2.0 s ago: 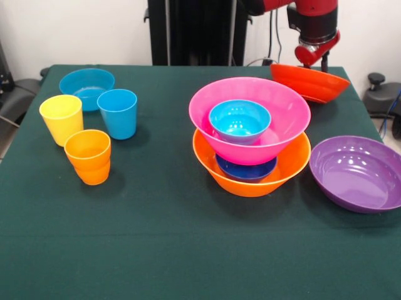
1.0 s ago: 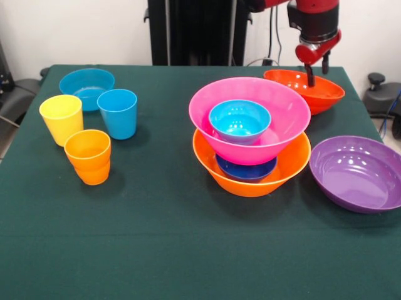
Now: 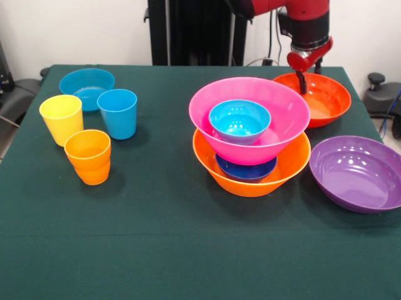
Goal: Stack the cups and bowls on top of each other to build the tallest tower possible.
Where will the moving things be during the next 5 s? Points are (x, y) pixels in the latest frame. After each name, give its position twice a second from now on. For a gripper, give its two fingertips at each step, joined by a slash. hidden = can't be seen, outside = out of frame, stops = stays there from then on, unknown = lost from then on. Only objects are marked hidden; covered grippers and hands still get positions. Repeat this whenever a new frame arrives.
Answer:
red-orange shallow bowl: (311, 100) (310, 96) (310, 96) (310, 98) (308, 102) (302, 93) (293, 73) (298, 60) (299, 44) (297, 24) (288, 12)
gripper: (319, 81)/(309, 90) (318, 83)/(308, 92) (318, 83)/(309, 91) (318, 84)/(312, 89) (319, 84)/(316, 87) (317, 75)/(316, 76) (326, 53)/(326, 53) (331, 40)/(331, 40) (333, 22)/(333, 22) (332, 1)/(332, 1) outside

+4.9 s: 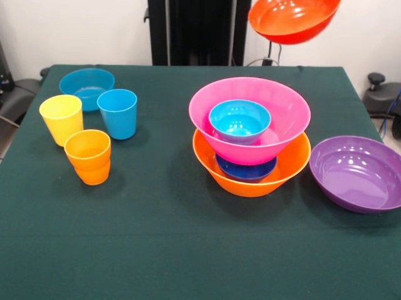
red-orange shallow bowl: (294, 13) (273, 9) (271, 24) (276, 44) (256, 59) (246, 68) (244, 70) (242, 71) (238, 77) (231, 83) (229, 85)
gripper: outside outside outside (328, 22)/(328, 22) (302, 42)/(302, 42) (292, 50)/(292, 50) (289, 51)/(289, 51) (287, 52)/(287, 52) (281, 60)/(281, 60) (274, 67)/(274, 67) (272, 68)/(272, 68)

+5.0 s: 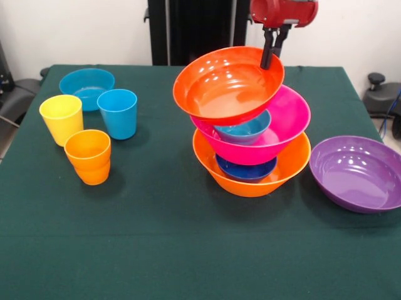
red-orange shallow bowl: (229, 85) (233, 99) (234, 104) stops
gripper: (272, 68)/(272, 68) (275, 68)/(271, 68) (283, 65)/(266, 66) (288, 51)/(270, 51) (283, 43)/(262, 44) (269, 53)/(246, 56) (235, 62)/(212, 67) (180, 36)/(157, 45) (166, 61)/(143, 71) (164, 93)/(143, 106) (139, 99)/(119, 112)

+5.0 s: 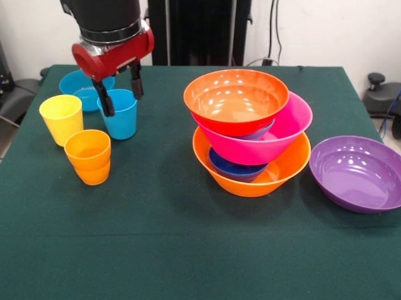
gripper: (139, 99)/(119, 112) (119, 79)/(97, 90) (113, 65)/(91, 76) (118, 68)/(98, 79) (135, 84)/(118, 96) (145, 84)/(128, 96) (147, 85)/(130, 98) (149, 97)/(133, 109) (146, 102)/(131, 114) (139, 97)/(123, 108) (128, 82)/(111, 92)

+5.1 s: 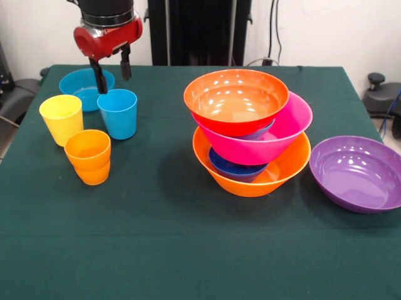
gripper: (128, 80)/(111, 90) (135, 77)/(120, 88) (140, 80)/(125, 91) (135, 84)/(119, 94) (136, 92)/(121, 102) (139, 92)/(126, 102) (138, 91)/(125, 101) (137, 90)/(123, 100) (135, 90)/(121, 99) (127, 87)/(112, 96) (125, 86)/(110, 95)

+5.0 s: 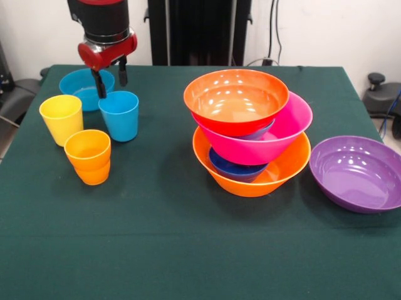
blue cup: (120, 116) (120, 116) (120, 114) (122, 111) (122, 111) (119, 111) (128, 109) (133, 110) (126, 110) (110, 92) (132, 53)
gripper: (125, 86)/(110, 95) (129, 87)/(115, 97) (142, 89)/(128, 99) (151, 89)/(138, 100) (151, 92)/(139, 102) (150, 94)/(137, 104) (157, 96)/(145, 107) (151, 102)/(145, 108) (144, 103)/(140, 106) (124, 82)/(124, 82) (148, 41)/(148, 41)

